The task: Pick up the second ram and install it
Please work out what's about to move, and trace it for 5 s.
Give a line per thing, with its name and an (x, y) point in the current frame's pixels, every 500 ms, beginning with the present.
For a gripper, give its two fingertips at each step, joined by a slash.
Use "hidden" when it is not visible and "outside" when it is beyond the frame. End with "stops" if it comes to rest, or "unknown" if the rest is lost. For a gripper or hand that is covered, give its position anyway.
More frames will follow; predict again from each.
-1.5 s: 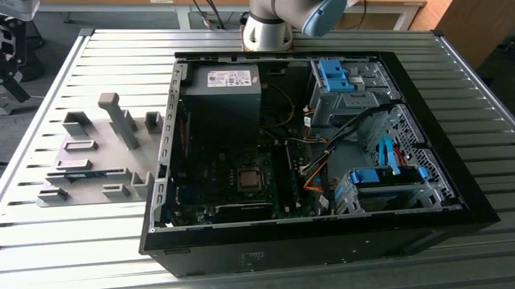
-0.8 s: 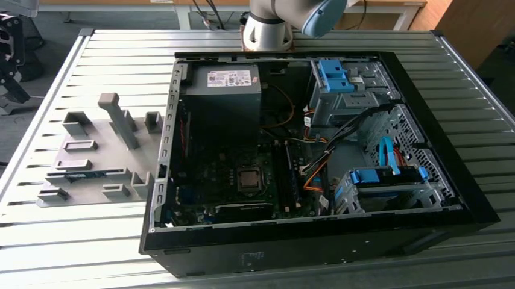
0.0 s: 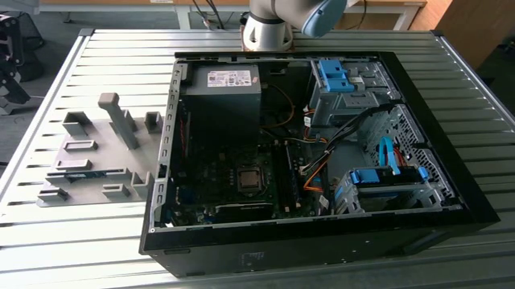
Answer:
gripper: (21, 98)/(21, 99) (23, 100)/(22, 101) (23, 101)/(23, 102) (28, 97)/(19, 108) (31, 99)/(22, 113) (33, 102)/(25, 116) (34, 105)/(27, 119) (36, 109)/(29, 122) (38, 112)/(31, 125) (40, 116)/(34, 130) (42, 118)/(36, 132)

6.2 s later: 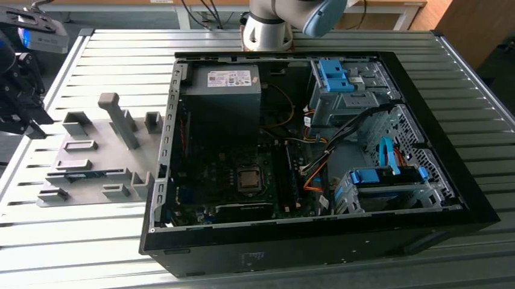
gripper: (45, 123)/(39, 136) (48, 127)/(42, 141) (51, 131)/(45, 145) (53, 135)/(47, 149) (56, 139)/(50, 152) (58, 143)/(53, 156) (61, 146)/(56, 159) (63, 149)/(58, 162) (64, 150)/(59, 163) (65, 151)/(60, 164) (67, 153)/(62, 166)

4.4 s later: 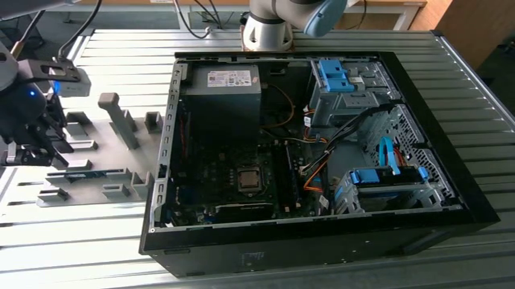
gripper: (64, 151)/(59, 164) (66, 153)/(61, 166) (69, 155)/(64, 168) (71, 157)/(66, 170) (71, 158)/(66, 170) (72, 158)/(67, 171) (74, 160)/(69, 173) (76, 163)/(72, 176) (78, 165)/(73, 177) stops

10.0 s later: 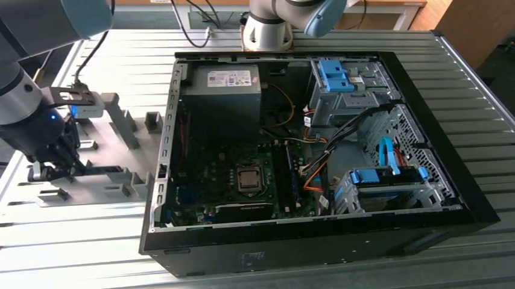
green RAM stick: (83, 171) (82, 170) (80, 168) (78, 166) (77, 164) (76, 163) stops
gripper: (76, 170)/(76, 172) (75, 169)/(74, 170) (73, 166)/(72, 168) (71, 164)/(70, 166) (69, 163)/(69, 165) (69, 163)/(69, 165) (69, 162)/(68, 164) (68, 162)/(67, 163) stops

